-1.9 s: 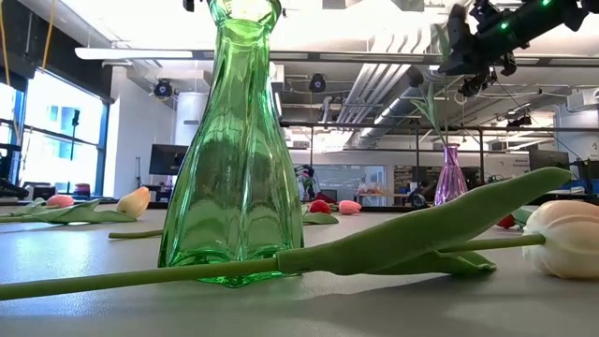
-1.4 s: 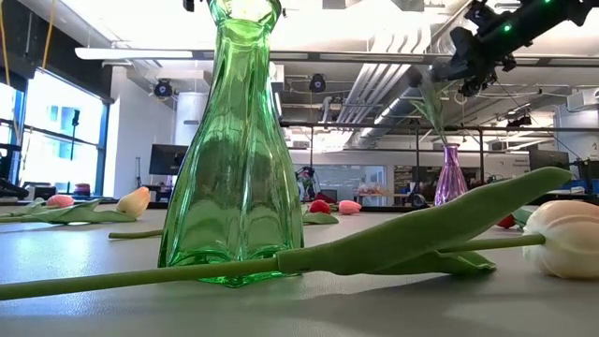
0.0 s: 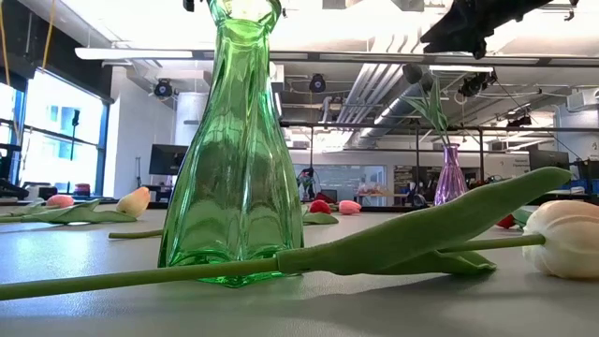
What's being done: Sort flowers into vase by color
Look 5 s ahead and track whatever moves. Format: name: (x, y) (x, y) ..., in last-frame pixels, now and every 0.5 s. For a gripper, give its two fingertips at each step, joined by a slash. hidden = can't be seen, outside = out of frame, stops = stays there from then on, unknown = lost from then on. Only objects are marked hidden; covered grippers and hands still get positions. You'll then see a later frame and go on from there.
robot's right gripper: (421, 41)/(423, 50) (411, 30)/(414, 41) (388, 41)/(396, 55) (372, 60)/(384, 79) (343, 95)/(361, 121) (379, 50)/(419, 66) (392, 59)/(445, 71) (438, 46)/(519, 36) (505, 114)/outside (481, 173)/(558, 164) (552, 171)/outside

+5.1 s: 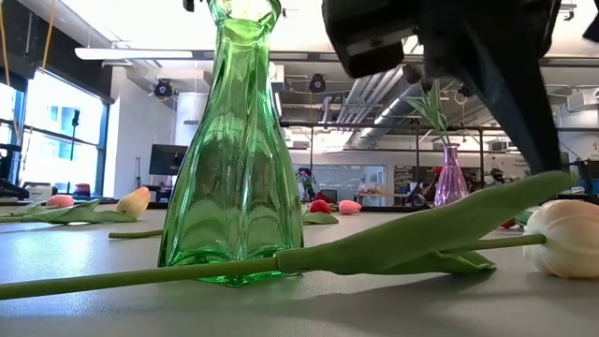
green glass vase: (235, 164) (238, 162) (239, 162) (238, 160) (225, 157) (201, 157) (197, 157) stops
cream white tulip: (384, 247) (384, 247) (402, 264) (445, 259) (466, 253) (483, 251) (488, 249) (467, 212) (464, 147) (465, 105) (485, 94)
robot's right gripper: (552, 176)/outside (484, 203)/(567, 194) (510, 256)/(596, 254) (515, 241)/(577, 236) (496, 250)/(551, 246) (489, 270)/(496, 270) (491, 249)/(494, 248) (474, 212)/(474, 212) (468, 136)/(468, 136) (455, 86)/(455, 86) (459, 62)/(459, 62)

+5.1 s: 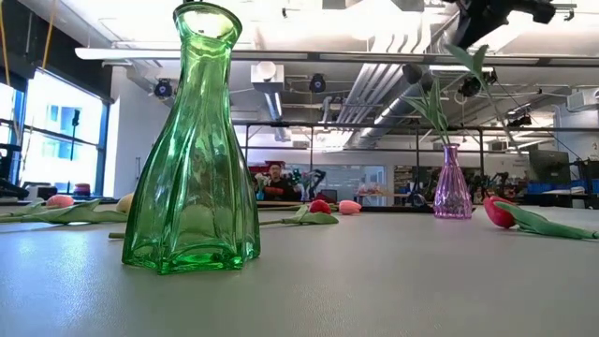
cream white tulip: (489, 92) (465, 73) (453, 78) (441, 83) (438, 98) (439, 100) (439, 97) (443, 111) (447, 125) stops
robot's right gripper: (455, 52)/(455, 52) (445, 19)/(445, 19) (451, 7)/(451, 7) (432, 25)/(432, 25) (428, 41)/(428, 41) (429, 43)/(437, 43) (436, 31)/(451, 33) (436, 50)/(449, 58) (455, 4)/(465, 18) (442, 8)/(452, 24) (365, 29)/(375, 47)

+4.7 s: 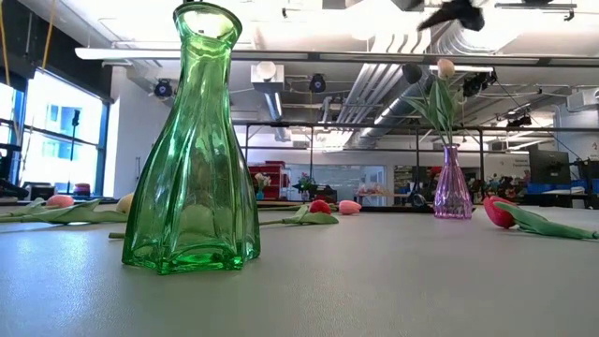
robot's left gripper: outside outside outside outside outside outside outside (148, 73)/(161, 47) (92, 121)/(110, 111) (63, 200)/(86, 195) (69, 224)/(86, 223)
robot's right gripper: (407, 13)/(416, 30) (349, 46)/(361, 63) (337, 15)/(348, 35) outside/(344, 11) outside/(346, 13) outside/(345, 11) outside/(344, 14) outside/(343, 18) outside/(344, 20) (338, 5)/(348, 25) (338, 7)/(349, 27)

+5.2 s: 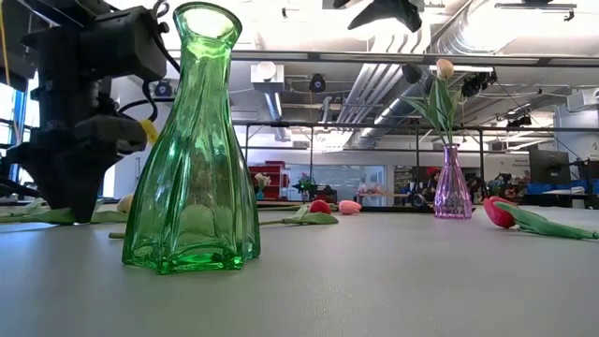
pale yellow tulip: (75, 213) (105, 181) (168, 113) (231, 45) (270, 5) (274, 5) (301, 5) (323, 5) (353, 5) (387, 5) (422, 7)
robot's left gripper: (70, 226)/(82, 226) (116, 190)/(117, 189) (244, 10)/(244, 9) outside outside outside outside outside outside stops
robot's right gripper: (337, 7)/(348, 26) (354, 32)/(364, 43) outside outside outside outside outside outside outside outside outside

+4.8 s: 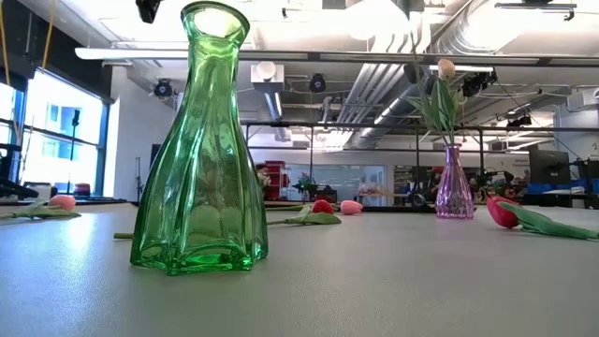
pale yellow tulip: (407, 5) (445, 11) (454, 30) (453, 50) (445, 71) (443, 80) (445, 69) (448, 69) (450, 85) (450, 103) (450, 114)
black tulip: (438, 125) (438, 125) (438, 125) (438, 125) (439, 123) (443, 117) stops
robot's right gripper: outside outside outside (450, 15)/(450, 15) (440, 23)/(440, 23) (439, 38)/(439, 38) (443, 18)/(443, 18) (445, 14)/(445, 14) (450, 36)/(450, 36) (446, 55)/(446, 55) (443, 62)/(457, 64)

